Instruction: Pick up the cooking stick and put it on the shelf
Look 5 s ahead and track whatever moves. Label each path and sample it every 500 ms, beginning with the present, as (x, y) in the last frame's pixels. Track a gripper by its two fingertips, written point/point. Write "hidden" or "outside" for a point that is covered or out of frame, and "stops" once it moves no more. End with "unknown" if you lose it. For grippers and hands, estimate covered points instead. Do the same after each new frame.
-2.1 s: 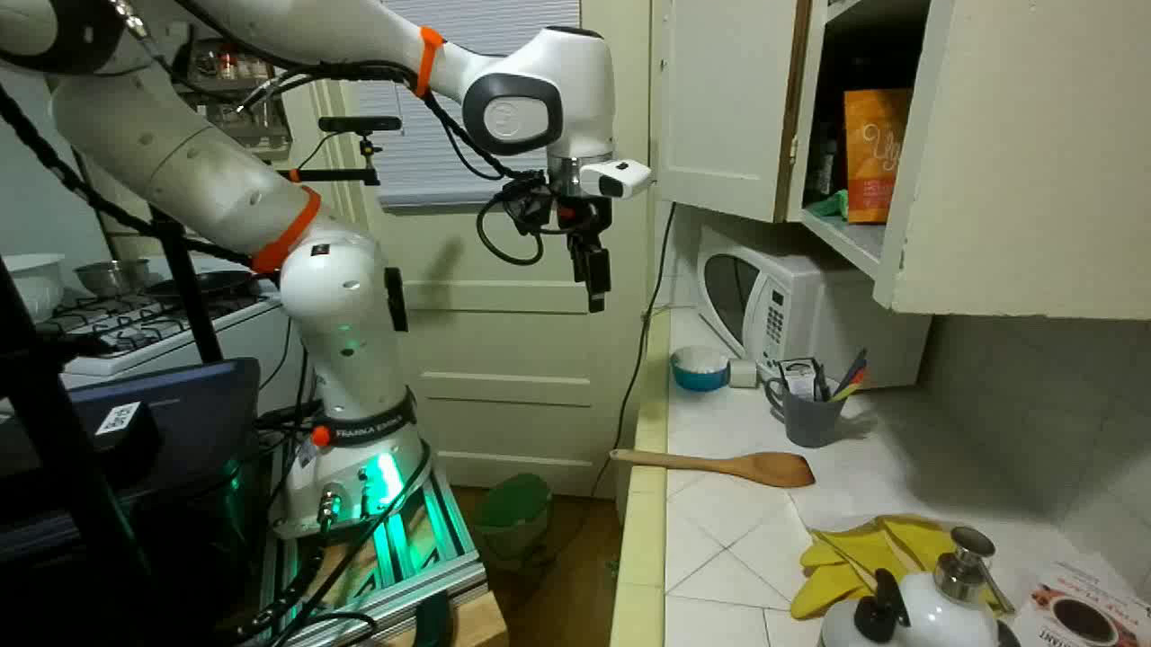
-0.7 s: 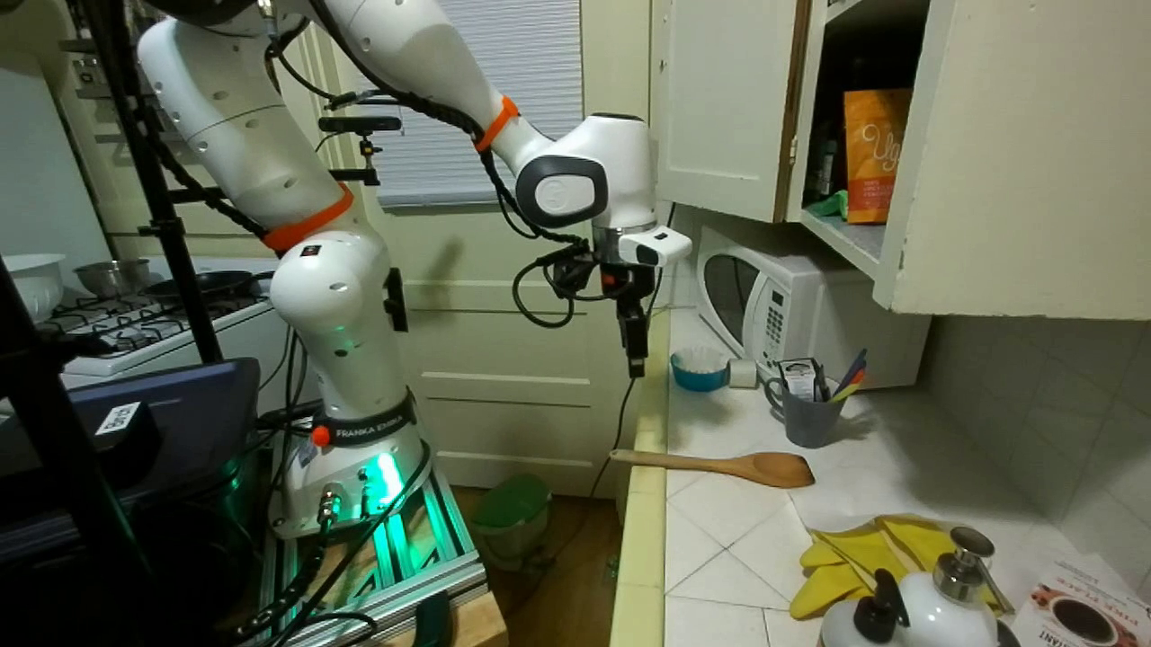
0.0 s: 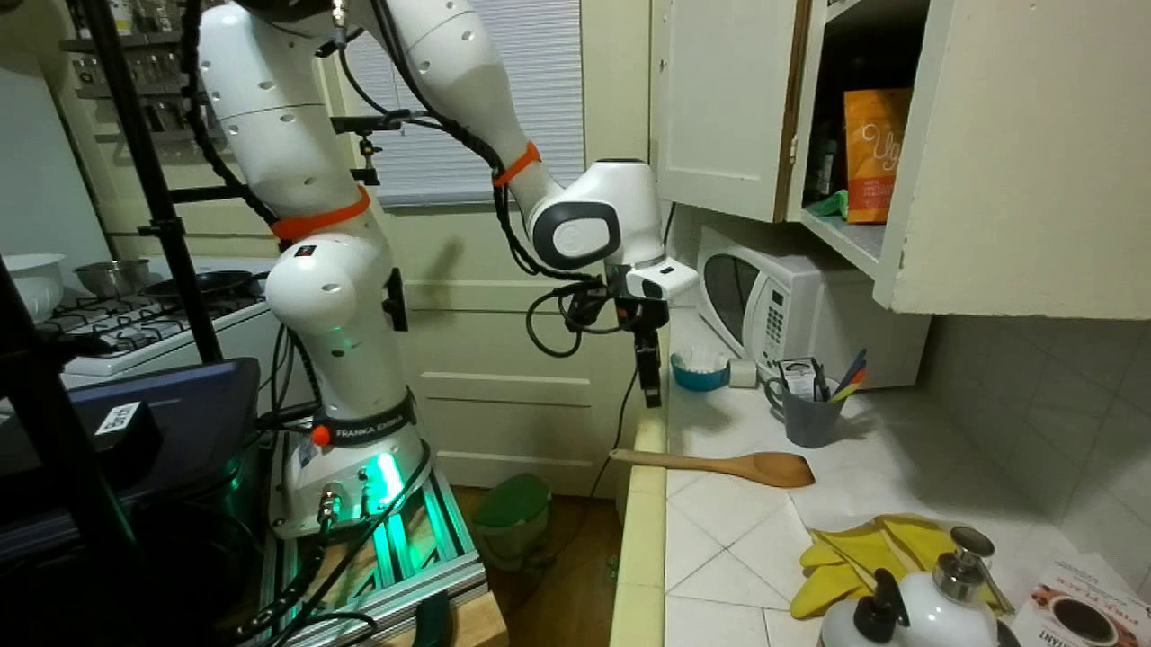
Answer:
wooden cooking spoon: (727, 467) (727, 467) (727, 467) (727, 467) (727, 467) (726, 466) (725, 460) (724, 453) (735, 430) (746, 408) (734, 392)
gripper: (656, 402)/(653, 375) (631, 442)/(632, 415) (634, 447)/(629, 418) (651, 451)/(638, 421) (655, 456)/(640, 425) (638, 465)/(630, 433) (630, 462)/(628, 443) (626, 463)/(625, 453) (657, 440)/(654, 432) (677, 363)/(672, 358) (686, 330)/(681, 326)

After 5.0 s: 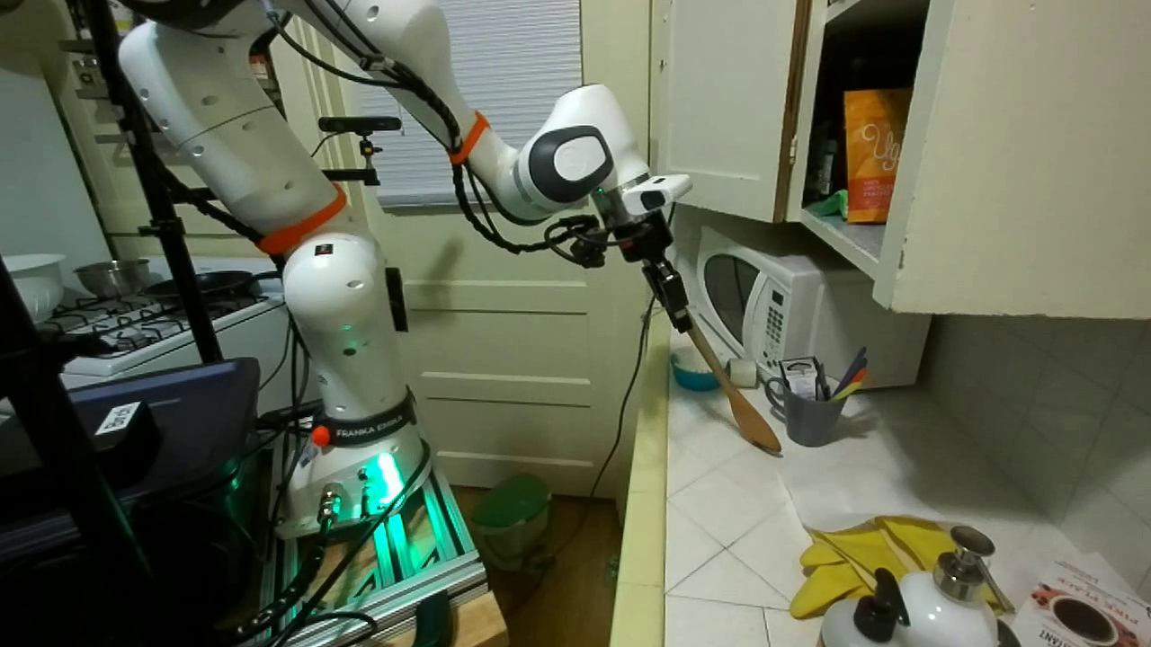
wooden cooking spoon: (734, 392) (741, 409) (727, 421) (740, 439) (743, 447) (743, 448) (732, 443) (727, 400) (723, 351) (720, 304) (723, 288)
gripper: (686, 330)/(681, 326) (668, 369)/(663, 363) (644, 412)/(639, 404) (656, 453)/(651, 444) (683, 467)/(667, 444) (684, 467)/(672, 447) (673, 460)/(668, 450) (639, 434)/(636, 426) (659, 377)/(657, 370) (645, 334)/(642, 329) (650, 324)/(646, 320)

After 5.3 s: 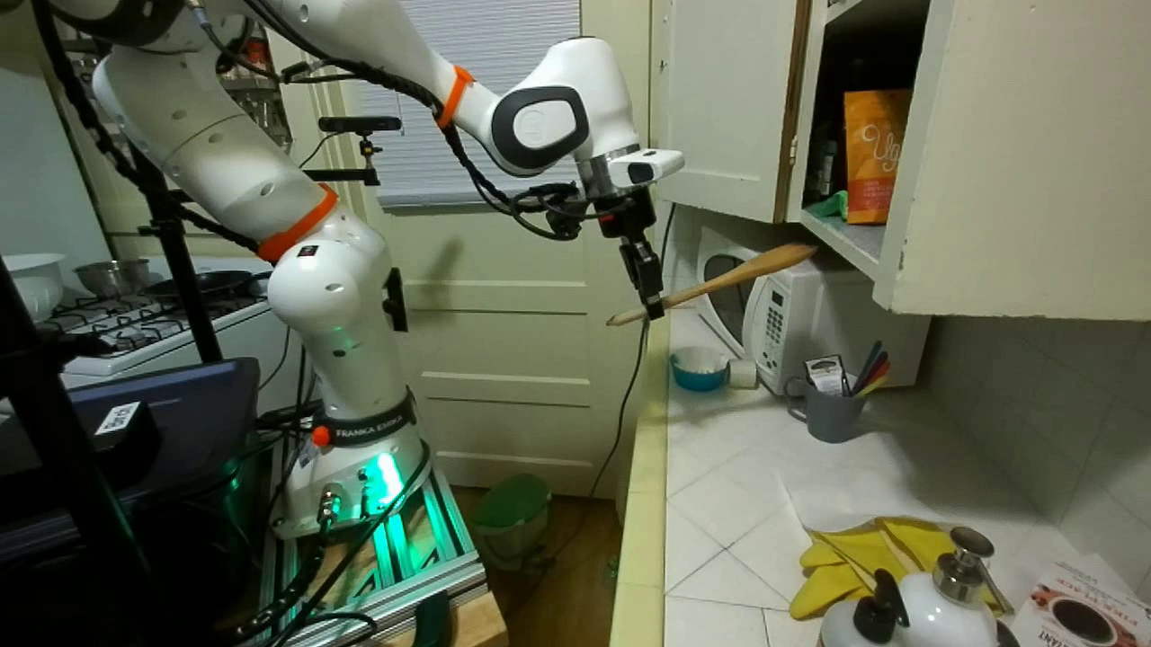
wooden cooking spoon: (725, 279) (755, 238) (767, 224) (778, 211) (787, 188) (780, 160) (779, 151) (800, 148) (825, 143) (838, 148) (847, 160)
gripper: (657, 318)/(653, 313) (689, 291)/(683, 287) (696, 283)/(690, 279) (709, 268)/(703, 267) (718, 230)/(713, 235) (695, 188)/(690, 203) (701, 162)/(695, 180) (748, 160)/(736, 179) (800, 104)/(783, 128) (816, 117)/(799, 140) (834, 136)/(817, 158)

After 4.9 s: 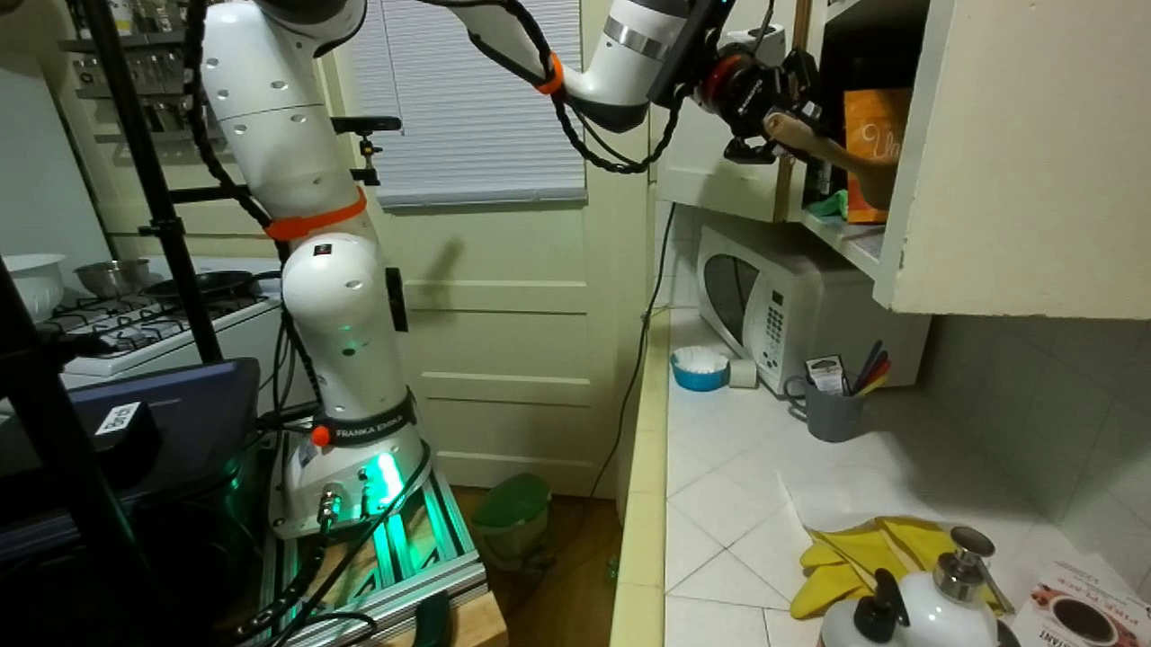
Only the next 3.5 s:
wooden cooking spoon: (842, 156) (861, 171) (879, 185) (892, 194) hidden hidden hidden hidden
gripper: (827, 131)/(810, 153) (858, 150)/(842, 172) (889, 172)/(874, 192) (900, 184)/(884, 203) (905, 179)/(859, 226) (878, 150)/(824, 205) (797, 160)/(748, 200) (735, 167)/(693, 195)

